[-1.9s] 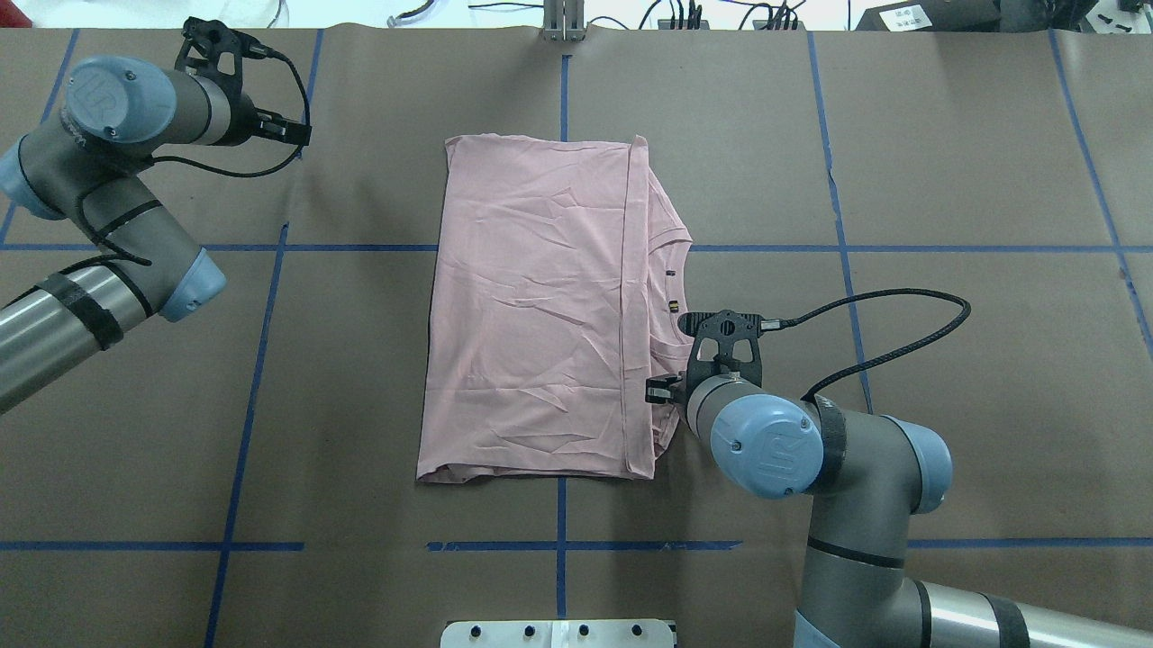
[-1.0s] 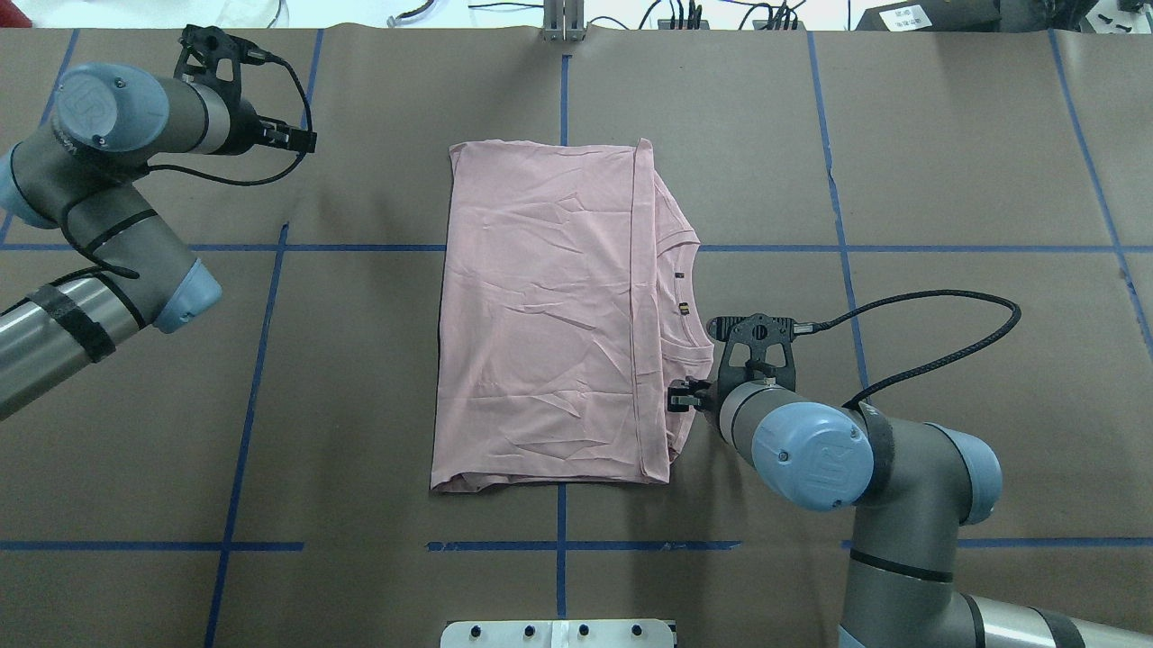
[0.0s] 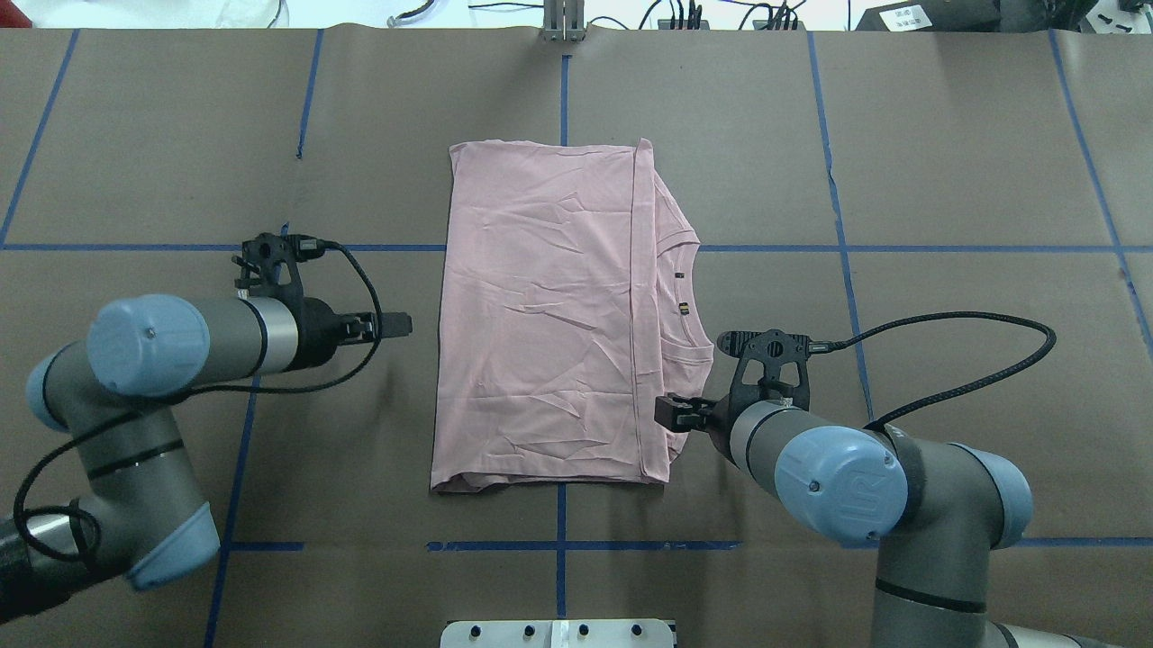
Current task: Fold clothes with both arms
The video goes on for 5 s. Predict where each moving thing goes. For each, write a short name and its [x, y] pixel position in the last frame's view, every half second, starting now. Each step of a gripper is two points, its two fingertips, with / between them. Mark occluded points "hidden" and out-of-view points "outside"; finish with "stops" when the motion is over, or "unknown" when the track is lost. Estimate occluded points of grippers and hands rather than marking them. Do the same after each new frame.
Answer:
robot's left gripper: [354, 326]/[410, 322] [405, 461]/[463, 440] [433, 482]/[463, 468] [426, 477]/[456, 463] [428, 481]/[459, 467] [441, 476]/[455, 469] stops
robot's right gripper: [671, 401]/[740, 404] [668, 399]/[737, 404] [668, 399]/[736, 404] [668, 399]/[737, 404] [670, 399]/[739, 404] [670, 398]/[739, 403] [669, 399]/[737, 405] [631, 423]/[695, 441] [633, 445]/[676, 458] [623, 446]/[665, 458] [627, 448]/[666, 459]

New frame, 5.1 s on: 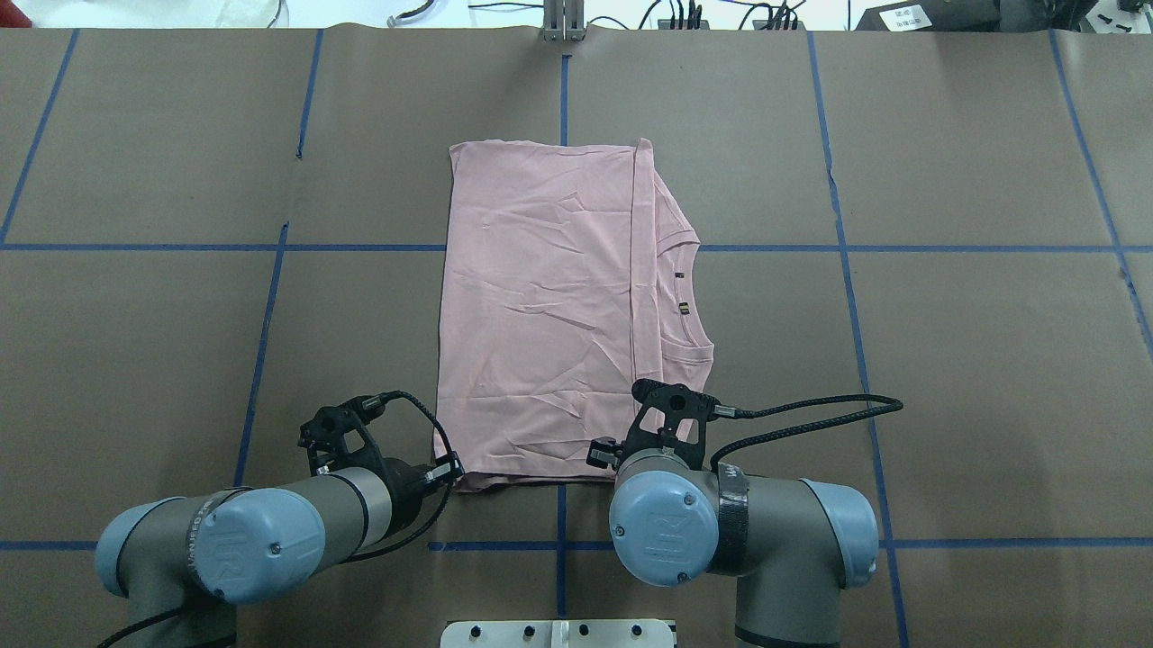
pink shirt: [562, 315] [562, 315] [562, 315] [563, 322] [565, 352] [563, 392] [565, 382] [569, 374] [569, 370] stops
robot's left gripper: [449, 471]/[450, 470] [448, 470]/[449, 469] [448, 470]/[449, 470] [449, 470]/[450, 469] [440, 481]/[441, 480] [395, 511]/[397, 510] [421, 427]/[422, 426] [424, 336]/[425, 336] [439, 307]/[441, 307] [445, 299]/[447, 298] [417, 239]/[443, 236]
robot's right gripper: [627, 448]/[665, 459] [631, 452]/[666, 461] [640, 454]/[650, 457] [643, 449]/[644, 450] [666, 449]/[667, 449] [708, 472]/[710, 473] [693, 436]/[695, 436] [667, 352]/[669, 352] [646, 325]/[647, 326] [638, 317]/[640, 317] [631, 262]/[644, 263]

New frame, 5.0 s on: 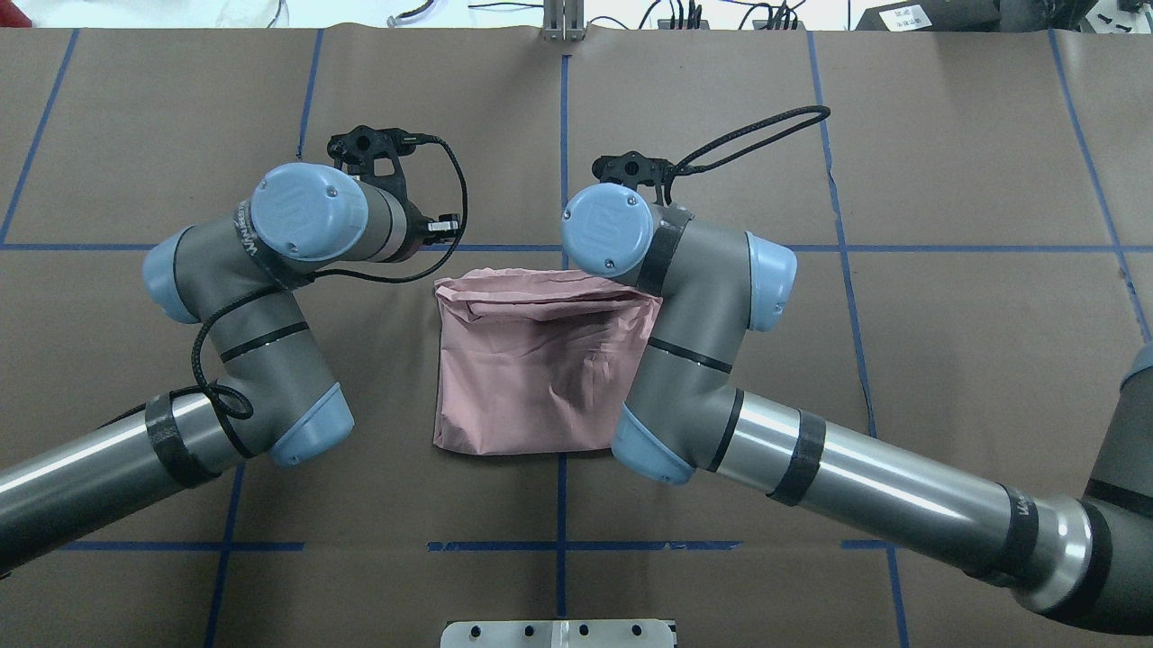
robot's left gripper: [419, 240]/[442, 238] [390, 224]/[453, 222] [374, 214]/[439, 217] [249, 189]/[321, 207] [40, 163]/[113, 199] outside outside outside outside stops
robot's right gripper: [633, 264]/[643, 265] [620, 230]/[675, 228] [626, 229]/[693, 225] [756, 187]/[828, 174] [998, 199]/[1069, 175] [1125, 275]/outside outside outside outside outside outside

